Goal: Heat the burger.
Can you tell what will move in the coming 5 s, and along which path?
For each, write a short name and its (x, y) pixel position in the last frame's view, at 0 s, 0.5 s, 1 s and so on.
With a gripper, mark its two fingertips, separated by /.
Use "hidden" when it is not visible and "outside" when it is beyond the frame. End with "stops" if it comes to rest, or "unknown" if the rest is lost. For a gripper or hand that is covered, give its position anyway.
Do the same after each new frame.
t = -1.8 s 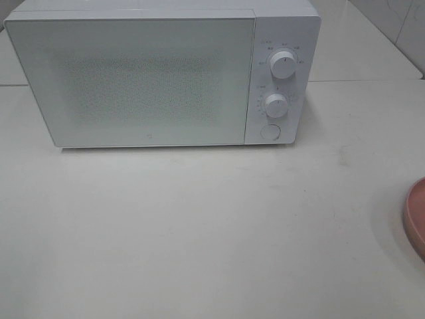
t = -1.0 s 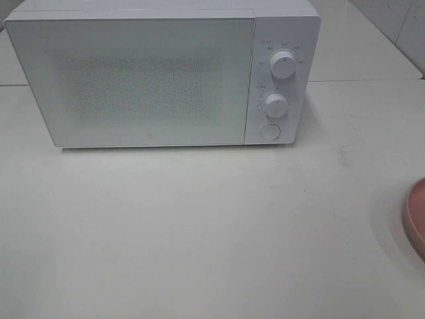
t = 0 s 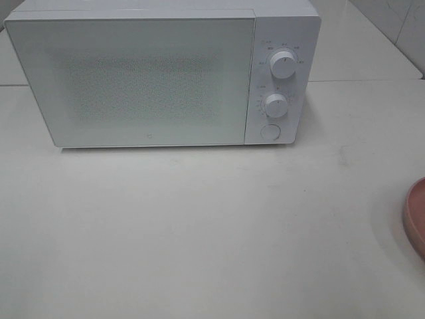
black robot gripper: outside outside outside (355, 119)/(357, 110) (313, 133)/(315, 124) (282, 141)/(284, 134) (284, 135)/(287, 130) (287, 133)/(291, 128) (300, 130)/(302, 132) (298, 136)/(299, 140) (292, 145)/(292, 149)

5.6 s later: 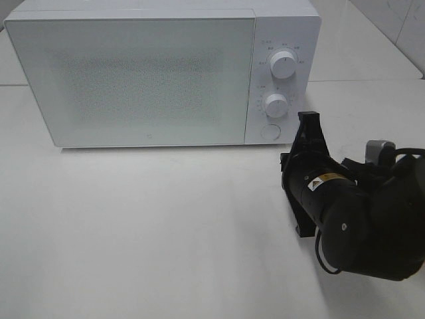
white microwave door: (141, 82) (141, 82) (141, 82) (141, 82) (141, 82) (140, 85) (115, 118) (98, 138) stops
black robot gripper: (284, 156)/(284, 160) (275, 139)/(275, 144) (272, 134)/(272, 139) (269, 132)/(269, 136) (270, 130)/(270, 134) (270, 130)/(270, 134) (268, 130)/(268, 134) (268, 130)/(268, 134) (271, 126)/(271, 131) (271, 152)/(272, 157) (285, 172)/(288, 177)

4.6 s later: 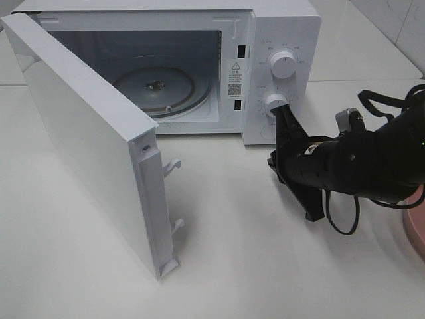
pink plate: (418, 218) (418, 218) (418, 218) (418, 218) (418, 218) (418, 218) (418, 218) (418, 218) (418, 218) (424, 225) hidden
black robot gripper: (271, 158)/(272, 163) (289, 175)/(292, 180) (307, 193)/(311, 196) (325, 210)/(331, 213) (349, 220)/(367, 214) (372, 229)/(402, 215) (383, 241)/(420, 223) (382, 249)/(416, 231) (388, 257)/(418, 238) (415, 251)/(423, 243) (421, 250)/(424, 243)

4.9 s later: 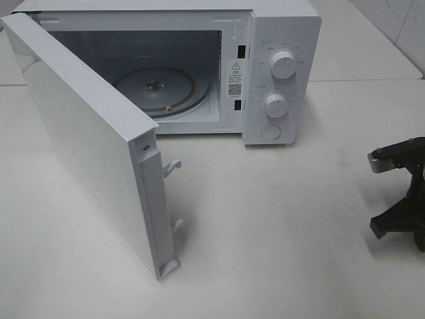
pink plate: hidden (424, 229) hidden hidden (420, 183) (403, 179) (382, 173) (353, 169) (321, 169) (299, 171) (283, 174)
burger: hidden hidden hidden hidden hidden hidden hidden (361, 138) (315, 134) (282, 132) (263, 137)
black robot gripper: (422, 251)/(424, 243) (420, 249)/(424, 241) (424, 241)/(424, 234) (424, 236)/(424, 228) (424, 227)/(424, 218) (414, 222)/(415, 212) (400, 218)/(402, 207) (380, 213)/(382, 203) (360, 210)/(363, 199) (346, 209)/(349, 198) (336, 208)/(339, 197)

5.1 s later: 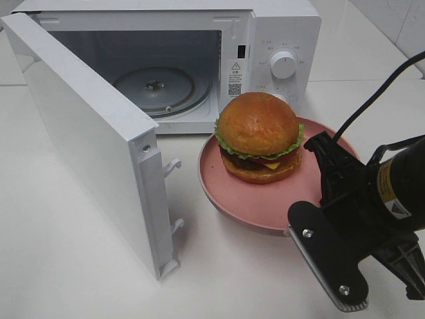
pink plate: (280, 175) (271, 183) (244, 164) (214, 150) (197, 140) (184, 131) (170, 122) (161, 113) (155, 104) (152, 95) (151, 89)
burger: (259, 138) (254, 148) (231, 132) (201, 121) (184, 114) (171, 107) (157, 100) (149, 94) (144, 86) (141, 75) (140, 66)
black robot gripper: (333, 207)/(337, 197) (330, 211)/(333, 200) (296, 189)/(300, 178) (260, 172)/(263, 163) (239, 160)/(242, 151) (222, 149)/(225, 140) (205, 137)/(207, 129) (191, 127)/(194, 119) (182, 117)/(185, 109) (175, 110)/(178, 102) (170, 107)/(173, 99)

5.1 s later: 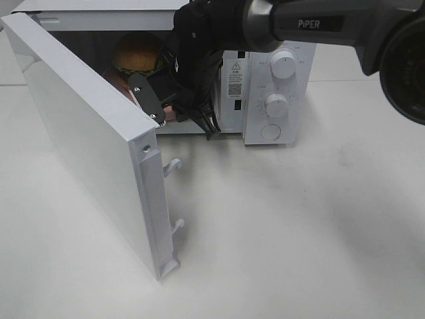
black robot gripper: (169, 107)/(172, 99) (167, 106)/(170, 98) (172, 118)/(169, 91) (175, 125)/(173, 79) (185, 131)/(186, 72) (208, 147)/(211, 78) (233, 168)/(242, 94) (265, 186)/(288, 126) (326, 213)/(350, 175) outside outside

